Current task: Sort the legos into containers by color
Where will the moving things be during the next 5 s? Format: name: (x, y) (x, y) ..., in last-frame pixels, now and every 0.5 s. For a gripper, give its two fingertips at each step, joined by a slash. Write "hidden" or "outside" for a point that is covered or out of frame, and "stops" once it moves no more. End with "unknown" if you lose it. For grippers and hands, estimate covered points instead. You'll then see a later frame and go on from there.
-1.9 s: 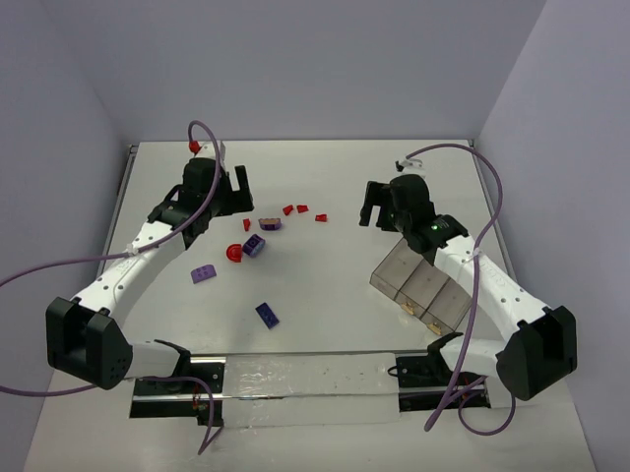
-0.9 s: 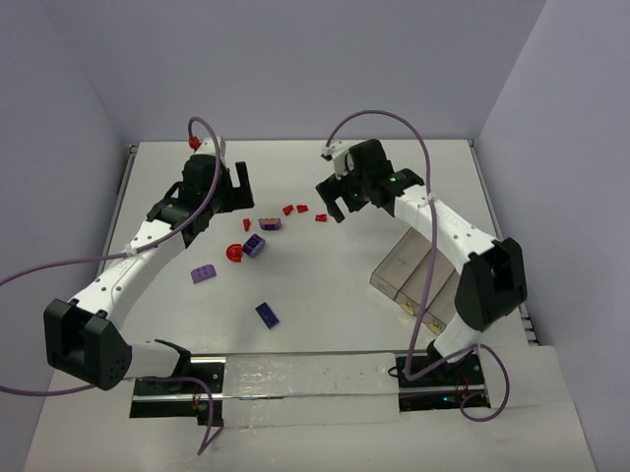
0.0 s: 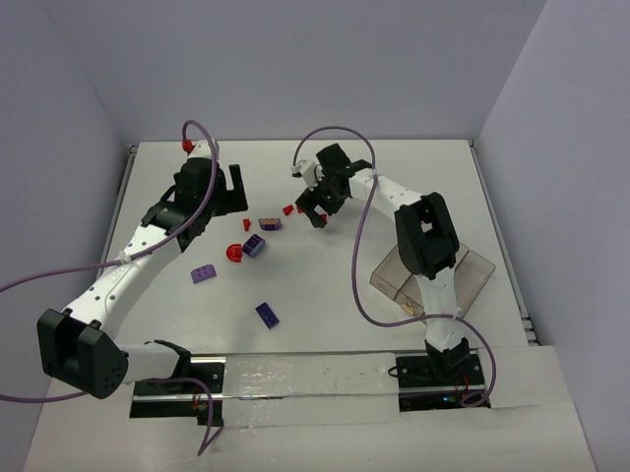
small red lego brick: (321, 217) (321, 217) (321, 217) (321, 217) hidden hidden hidden hidden (417, 241) hidden hidden
robot's right gripper: (315, 225)/(330, 205) (315, 218)/(331, 199) (319, 222)/(332, 204) (317, 227)/(327, 212) (320, 221)/(323, 217) (326, 205)/(328, 202) (383, 201)/(388, 200) (422, 224)/(427, 225) (418, 227)/(434, 232) (342, 200)/(366, 195) (297, 216)/(319, 210)

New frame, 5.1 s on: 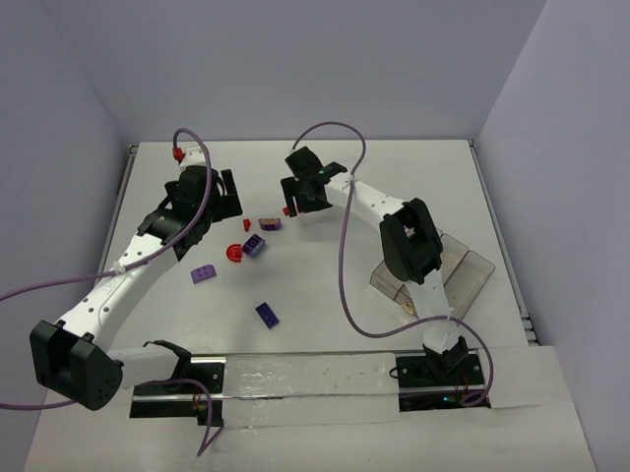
small red lego brick: (302, 208) (302, 208) (302, 208) (304, 208) (309, 208) hidden hidden (409, 248) hidden hidden (409, 248)
robot's right gripper: (295, 214)/(318, 209) (293, 211)/(312, 207) (297, 211)/(312, 208) (299, 210)/(309, 207) (317, 196)/(327, 194) (397, 221)/(408, 223) (413, 236)/(428, 241) (389, 211)/(414, 216) (291, 198)/(316, 195) (274, 198)/(298, 197) (278, 207)/(300, 206)

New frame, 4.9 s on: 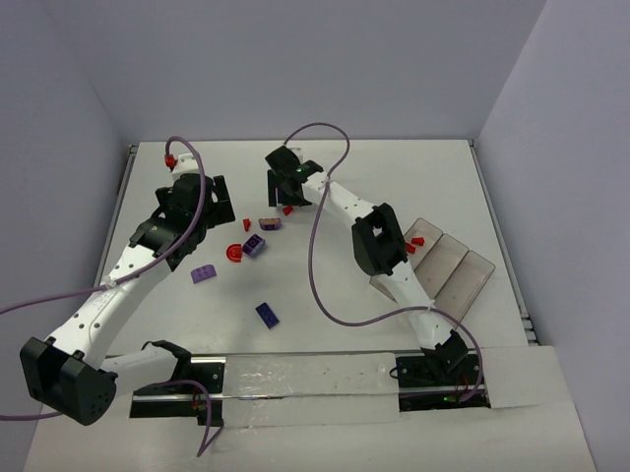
small red lego wedge: (287, 209) (288, 211) (289, 211) (291, 211) (294, 210) hidden hidden hidden hidden hidden (409, 259)
robot's left gripper: (188, 213)/(224, 205) (188, 213)/(224, 205) (187, 213)/(223, 205) (187, 213)/(223, 205) (187, 214)/(223, 206) (187, 216)/(223, 208) (187, 217)/(223, 209) (187, 217)/(223, 210) (188, 217)/(224, 210) (197, 220)/(232, 215) (198, 220)/(233, 215)
robot's right gripper: (276, 206)/(299, 205) (284, 210)/(304, 208) (289, 213)/(302, 211) (287, 210)/(307, 207) (292, 209)/(310, 207) (301, 212)/(319, 211) (303, 212)/(312, 211) (309, 214)/(313, 214) (374, 207)/(379, 208) (415, 243)/(420, 245) (409, 240)/(422, 244)

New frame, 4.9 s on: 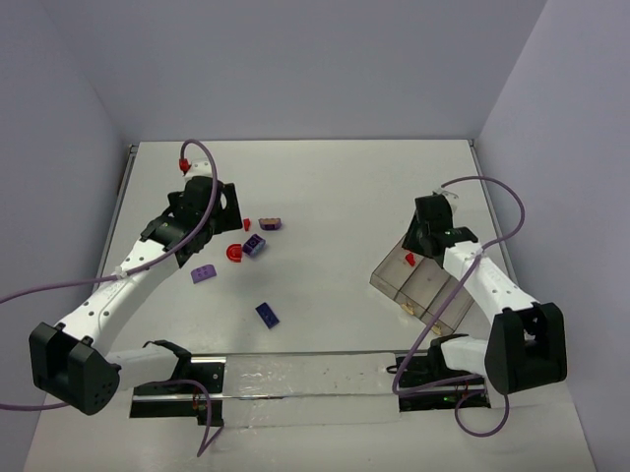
purple oval lego: (254, 246) (254, 246) (254, 246) (258, 246) (282, 243) (305, 242) (310, 246) stops
robot's left gripper: (197, 220)/(233, 215) (217, 229)/(247, 225) (237, 243)/(267, 245) (249, 244)/(268, 247) (264, 246)/(275, 248) (301, 246)/(311, 246) (294, 250)/(323, 249) (249, 208)/(278, 199) (225, 223)/(255, 213) stops
robot's right gripper: (409, 243)/(422, 247) (391, 216)/(406, 219) (384, 220)/(404, 223) (384, 220)/(405, 223) (386, 218)/(407, 222) (391, 215)/(413, 220) (393, 217)/(414, 221) (351, 232)/(373, 232) (289, 239)/(317, 235) (296, 238)/(323, 235) (307, 243)/(314, 242)

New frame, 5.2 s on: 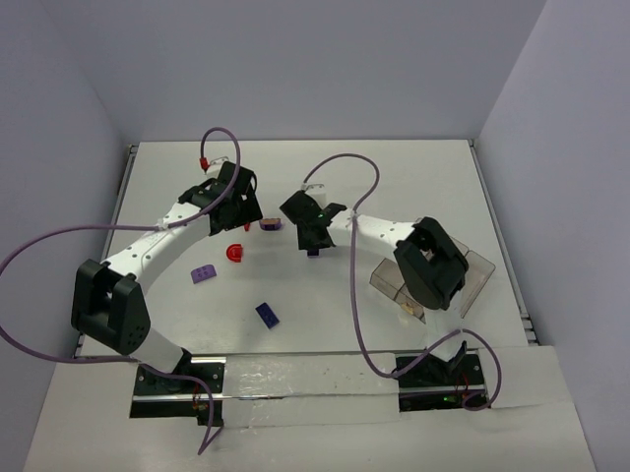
purple oval lego: (313, 247) hidden hidden (434, 274) (428, 277) hidden (428, 277) (428, 277) hidden (428, 277) (428, 277)
robot's left gripper: (222, 226)/(252, 216) (219, 224)/(249, 215) (220, 223)/(251, 215) (220, 223)/(251, 215) (219, 223)/(249, 214) (180, 220)/(209, 203) (183, 224)/(212, 208) (182, 224)/(211, 208) (182, 224)/(211, 208) (187, 225)/(216, 209) (188, 225)/(216, 209)
robot's right gripper: (309, 243)/(319, 242) (407, 226)/(417, 230) (450, 244)/(460, 250) (437, 239)/(457, 250) (343, 222)/(368, 219) (276, 226)/(292, 209) (263, 231)/(276, 214) (269, 230)/(273, 226) (306, 208)/(313, 204) (421, 242)/(429, 245) (448, 252)/(454, 257)

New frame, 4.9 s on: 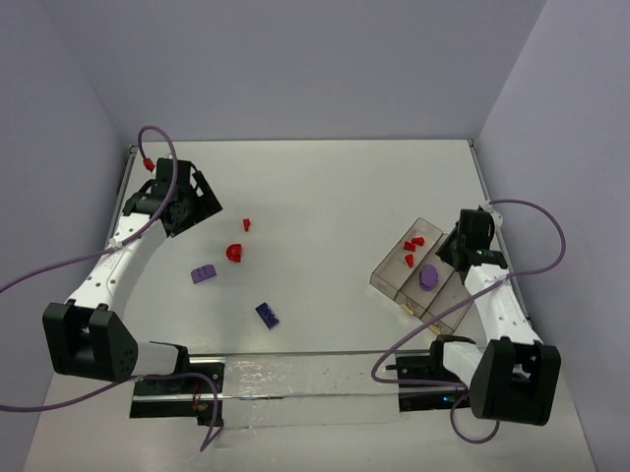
light purple rectangular lego: (204, 273) (204, 273) (204, 273) (204, 273) (204, 272) (209, 260) (254, 231) (310, 237) (313, 244) stops
robot's left gripper: (188, 225)/(216, 209) (188, 225)/(217, 209) (185, 254)/(212, 233) (193, 286)/(205, 257) (200, 285)/(207, 257) (204, 267)/(207, 257) (254, 229)/(262, 223) (307, 237)/(317, 235) (301, 245)/(324, 241) (239, 199)/(264, 187) (205, 213)/(232, 198)
robot's right gripper: (444, 251)/(451, 256) (444, 246)/(460, 257) (423, 223)/(442, 231) (416, 219)/(435, 227) (413, 221)/(432, 228) (412, 221)/(431, 228) (411, 221)/(430, 228) (413, 221)/(432, 228) (411, 221)/(430, 228) (341, 242)/(365, 241) (300, 239)/(324, 238)

